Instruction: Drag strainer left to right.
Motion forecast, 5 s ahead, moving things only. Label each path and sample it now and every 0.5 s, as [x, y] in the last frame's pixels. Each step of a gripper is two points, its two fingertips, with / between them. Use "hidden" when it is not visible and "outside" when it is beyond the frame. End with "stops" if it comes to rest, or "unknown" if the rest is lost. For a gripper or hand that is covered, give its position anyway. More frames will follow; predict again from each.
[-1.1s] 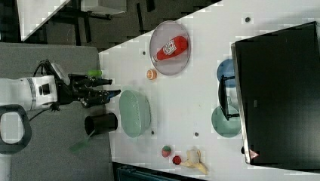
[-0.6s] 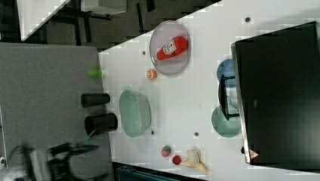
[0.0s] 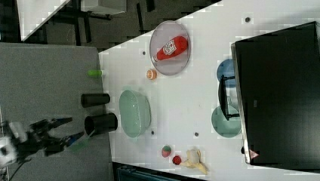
green strainer: [135, 114] [135, 114] [135, 114] [135, 114] [135, 114] [140, 110] [153, 109] [165, 107] [173, 107] [183, 108] [192, 109]
robot gripper: [73, 119]/[84, 133] [97, 113]/[106, 128] [119, 107]/[124, 123] [128, 105]/[132, 123] [137, 103]/[140, 122] [144, 99]/[146, 119] [158, 96]/[160, 118] [171, 95]/[172, 118] [181, 95]/[182, 119] [194, 95]/[194, 121] [206, 96]/[205, 123]

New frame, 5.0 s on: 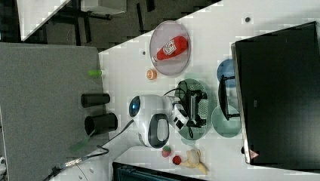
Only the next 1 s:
robot gripper: [207, 96]/[206, 123] [169, 98]/[173, 123] [131, 100]/[141, 123]

